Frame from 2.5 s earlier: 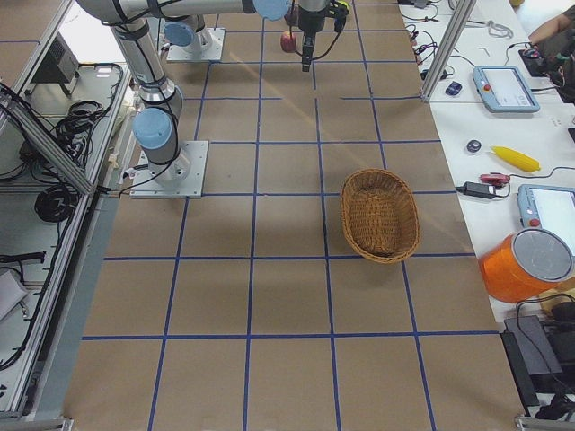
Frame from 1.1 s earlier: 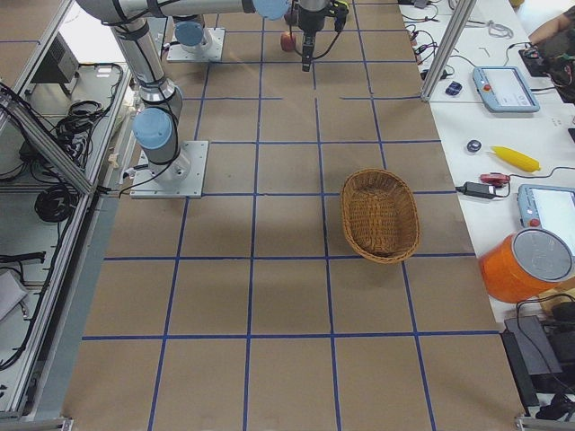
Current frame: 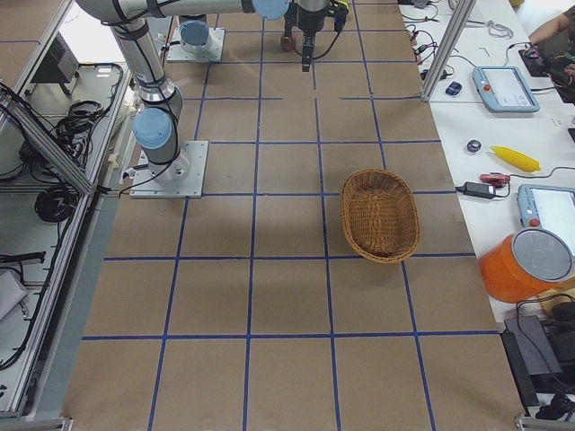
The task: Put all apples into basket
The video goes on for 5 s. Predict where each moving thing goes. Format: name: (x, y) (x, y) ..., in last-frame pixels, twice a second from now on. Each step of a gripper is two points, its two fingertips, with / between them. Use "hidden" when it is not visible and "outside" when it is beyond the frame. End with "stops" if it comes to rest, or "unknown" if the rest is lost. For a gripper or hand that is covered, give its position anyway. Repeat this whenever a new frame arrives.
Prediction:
red-yellow apple: (288, 41) (291, 39) (295, 48) (301, 64) (308, 84) (312, 91) stops
robot's left gripper: (286, 33)/(285, 42) (287, 35)/(287, 43) (292, 40)/(295, 47) (297, 59)/(303, 66) (304, 79)/(311, 87) (306, 86)/(313, 95) (310, 73)/(319, 82) (311, 41)/(317, 52) (307, 14)/(307, 26) outside/(299, 5) (296, 2)/(293, 11)
robot's right gripper: (308, 52)/(306, 71) (309, 52)/(306, 71) (309, 52)/(307, 70) (308, 52)/(306, 71) (308, 53)/(306, 71) (308, 58)/(306, 76) (304, 66)/(301, 84) (316, 71)/(314, 88) (320, 74)/(318, 89) (316, 76)/(315, 91) (313, 79)/(313, 94)

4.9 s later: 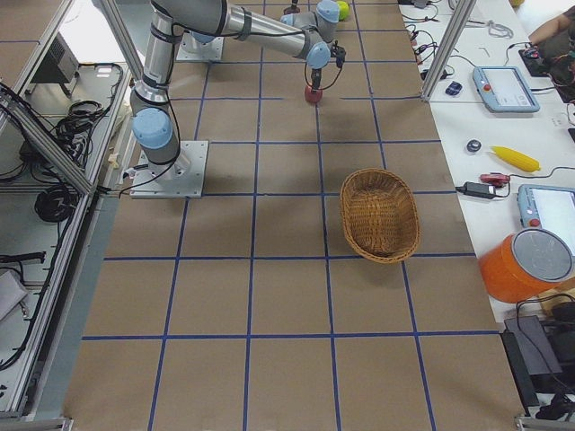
red-yellow apple: (313, 92) (314, 92) (316, 92) (317, 92) (332, 119) (347, 145) (361, 176) (370, 215) (377, 228) (378, 237) (379, 241)
dark purple apple: (292, 15) (292, 14) (293, 13) (293, 12) (299, 19) (305, 26) (311, 39) (312, 66) (310, 85) (319, 90) (317, 92)
robot's left gripper: (296, 0)/(293, 10) (295, 7)/(292, 16) (295, 13)/(293, 22) (296, 12)/(294, 20) (299, 10)/(297, 16) (304, 17)/(305, 24) (314, 37)/(318, 45) (315, 66)/(319, 74) (313, 83)/(316, 92) (314, 80)/(319, 90) (315, 59)/(321, 69)
robot's right gripper: (313, 79)/(313, 93) (312, 83)/(312, 97) (311, 83)/(311, 97) (315, 84)/(315, 96) (333, 85)/(333, 97) (351, 118)/(351, 133) (355, 167)/(358, 185) (367, 207)/(372, 224) (373, 219)/(379, 236) (373, 228)/(379, 246) (373, 218)/(382, 240)

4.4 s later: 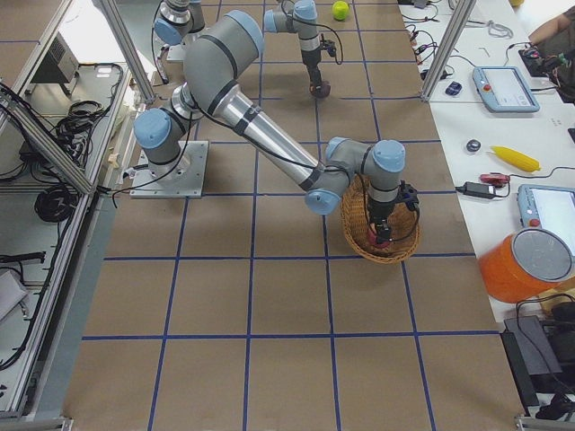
dark purple apple: (320, 89) (318, 91) (316, 93) (315, 92) (314, 90) (314, 89) (314, 89) (314, 89) (314, 89) (330, 91) (352, 112)
robot's left gripper: (313, 81)/(318, 91) (314, 67)/(320, 77) (315, 34)/(321, 43) (317, 5)/(322, 15) outside outside/(348, 1) outside/(344, 6) (342, 1)/(340, 11) (339, 3)/(338, 13) (340, 3)/(339, 11) (337, 8)/(337, 15)
robot's right gripper: (373, 227)/(379, 244) (373, 224)/(381, 245) (368, 176)/(378, 197) (349, 101)/(356, 120) (328, 66)/(333, 82) (322, 69)/(327, 84) (317, 77)/(322, 92) (316, 80)/(320, 95) (316, 83)/(319, 98) (327, 84)/(330, 96) (361, 101)/(364, 116)

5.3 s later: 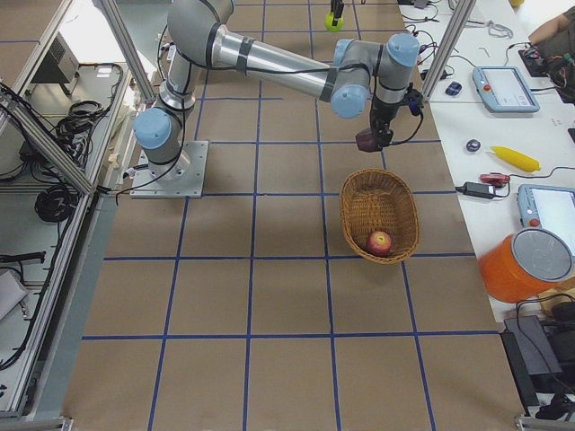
dark purple apple: (368, 140) (371, 168) (374, 197) (376, 218) stops
green apple: (333, 22) (327, 47) (321, 72) (317, 90) (317, 90) (317, 90) (317, 90) (317, 90) (317, 90) (319, 89) (323, 87)
robot's left gripper: (331, 18)/(334, 26) (331, 52)/(338, 60) (319, 77)/(327, 86) (313, 79)/(321, 90) (310, 59)/(317, 69) (293, 18)/(297, 29) outside/(295, 2) outside stops
robot's right gripper: (373, 133)/(378, 150) (377, 189)/(384, 207) (378, 206)/(385, 223) (376, 207)/(384, 228) (373, 170)/(381, 191) (358, 105)/(362, 125) (342, 74)/(343, 91) (327, 72)/(326, 87) (320, 78)/(318, 93) (317, 84)/(316, 98) (323, 85)/(321, 97)

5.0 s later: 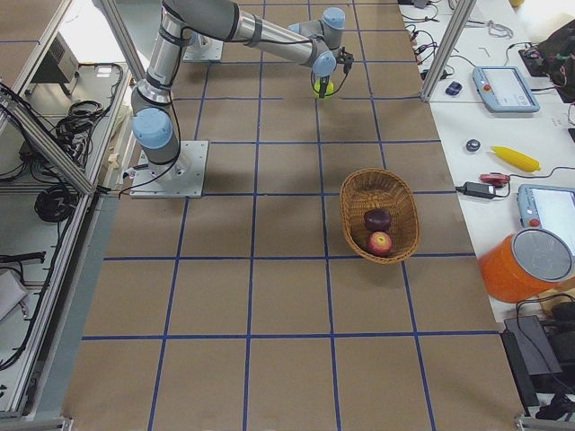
green apple: (323, 87) (346, 119) (366, 150) (367, 166) (368, 182) (368, 197) stops
robot's right gripper: (325, 84)/(322, 97) (355, 94)/(352, 110) (366, 149)/(368, 166) (370, 178)/(373, 196) (368, 184)/(371, 204) (365, 165)/(369, 186) (349, 123)/(350, 144) (335, 87)/(337, 107) (300, 69)/(301, 88) (284, 61)/(286, 79) (280, 60)/(283, 77)

